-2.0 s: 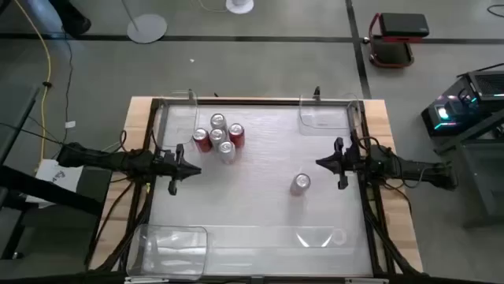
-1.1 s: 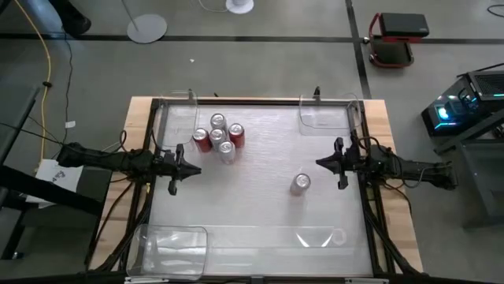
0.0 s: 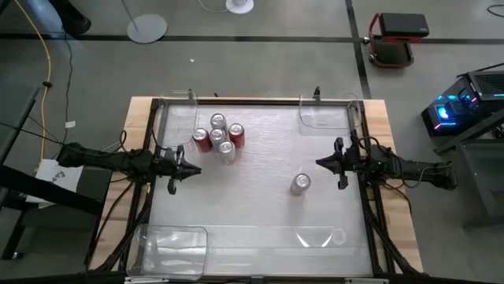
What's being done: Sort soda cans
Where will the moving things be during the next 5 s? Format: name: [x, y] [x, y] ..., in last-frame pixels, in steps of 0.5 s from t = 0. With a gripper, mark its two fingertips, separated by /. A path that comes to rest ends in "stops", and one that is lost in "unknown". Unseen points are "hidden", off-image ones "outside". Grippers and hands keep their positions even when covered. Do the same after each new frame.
silver soda can: [227, 152] [227, 152] [227, 152] hidden hidden hidden hidden hidden hidden [235, 190] hidden
robot's left gripper: [201, 171]/[201, 172] [189, 166]/[188, 167] [230, 155]/[230, 162] [233, 141]/[235, 158] [229, 138]/[232, 155] [227, 140]/[230, 156] [227, 143]/[228, 158] [227, 145]/[228, 159] [238, 148]/[238, 163] [218, 187]/[219, 206] [181, 233]/[186, 252]

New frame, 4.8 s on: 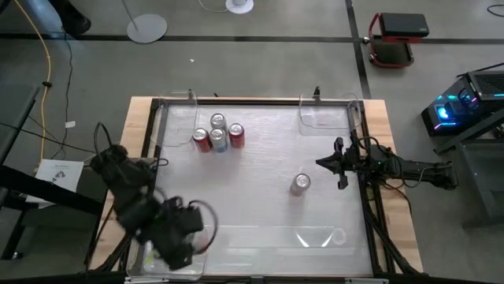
robot's left gripper: [191, 227]/[194, 247] [180, 236]/[185, 254] [192, 230]/[195, 248] [195, 227]/[198, 245] [197, 227]/[200, 249] [197, 206]/[204, 228] [196, 163]/[207, 181] [227, 159]/[232, 180] [231, 151]/[237, 169] [229, 151]/[235, 170] [223, 154]/[228, 173]
robot's right gripper: [316, 162]/[316, 162] [316, 162]/[316, 162] [316, 162]/[316, 162] [316, 162]/[316, 162] [316, 162]/[316, 162] [316, 162]/[316, 162] [316, 162]/[316, 162] [316, 162]/[316, 162] [322, 157]/[322, 157] [323, 149]/[323, 142] [309, 160]/[310, 145]

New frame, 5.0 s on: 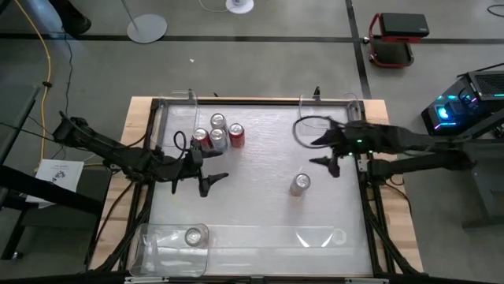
silver soda can: [300, 185] [300, 185] [300, 185] [300, 185] [300, 185] [297, 187] hidden hidden hidden hidden [235, 246]
robot's left gripper: [223, 154]/[228, 173] [223, 159]/[227, 178] [223, 159]/[227, 178] [223, 159]/[227, 178] [223, 160]/[227, 180] [222, 161]/[227, 180] [218, 175]/[219, 196] [211, 204]/[210, 225] [210, 218]/[210, 238] [210, 220]/[210, 240] [215, 217]/[214, 238]
robot's right gripper: [309, 160]/[310, 145] [301, 185]/[298, 170] [298, 193]/[296, 177] [298, 191]/[297, 177] [299, 190]/[298, 175] [300, 190]/[299, 176] [276, 210]/[276, 193] [244, 244]/[242, 226] [237, 255]/[236, 238] [227, 258]/[226, 234] [237, 233]/[239, 209]

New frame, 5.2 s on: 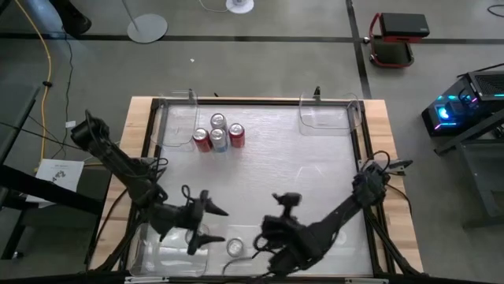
silver soda can: [235, 246] [235, 246] hidden hidden hidden hidden hidden hidden hidden hidden [198, 257]
robot's left gripper: [229, 217]/[225, 240] [243, 244]/[234, 267] [245, 234]/[242, 257] [240, 235]/[237, 257] [239, 239]/[236, 257] [231, 247]/[227, 270] [190, 249]/[190, 271] [192, 248]/[194, 268] [197, 251]/[199, 270] [200, 249]/[203, 272] [203, 247]/[206, 271]
robot's right gripper: [267, 217]/[274, 196] [295, 231]/[308, 212] [295, 234]/[307, 216] [294, 235]/[306, 216] [293, 236]/[306, 217] [289, 234]/[302, 215] [281, 235]/[293, 215] [279, 238]/[290, 218] stops

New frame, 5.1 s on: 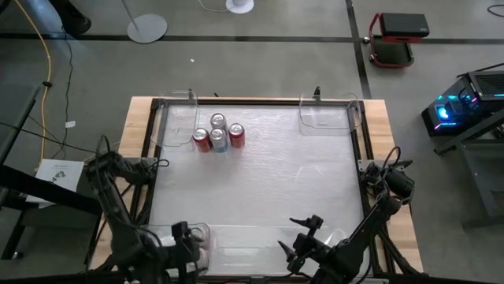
red soda can: [236, 136] [236, 136] [236, 136] [236, 136] [236, 136] [236, 136] [242, 129] [251, 119] [277, 109] [313, 100] [310, 102]
robot's left gripper: [204, 242]/[207, 267] [200, 204]/[204, 227] [201, 168]/[207, 187] [206, 154]/[215, 171] stops
robot's right gripper: [279, 240]/[289, 219] [272, 219]/[274, 198] [253, 188]/[256, 168] [236, 146]/[240, 126] [231, 135]/[236, 118] [231, 140]/[234, 123] [232, 138]/[234, 125] [235, 124]/[240, 111] [291, 97]/[301, 88] [308, 95]/[319, 89] [301, 99]/[311, 94]

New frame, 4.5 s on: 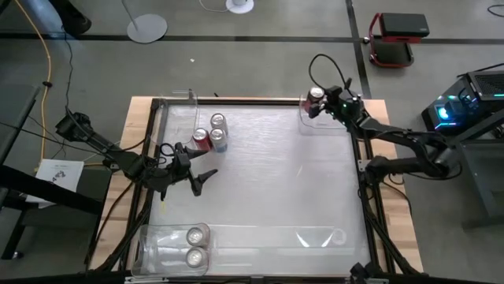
red soda can: [313, 100] [310, 102] [306, 104] [305, 108] [304, 112] [305, 110] [305, 110] [305, 109] stops
robot's right gripper: [308, 95]/[319, 89] [301, 99]/[311, 94] [299, 100]/[310, 95] [297, 106]/[308, 98] [297, 108]/[308, 100] [301, 99]/[313, 90] [304, 130]/[312, 119] [321, 139]/[326, 135] [328, 134]/[332, 132] [307, 140]/[310, 137] [303, 129]/[306, 126]

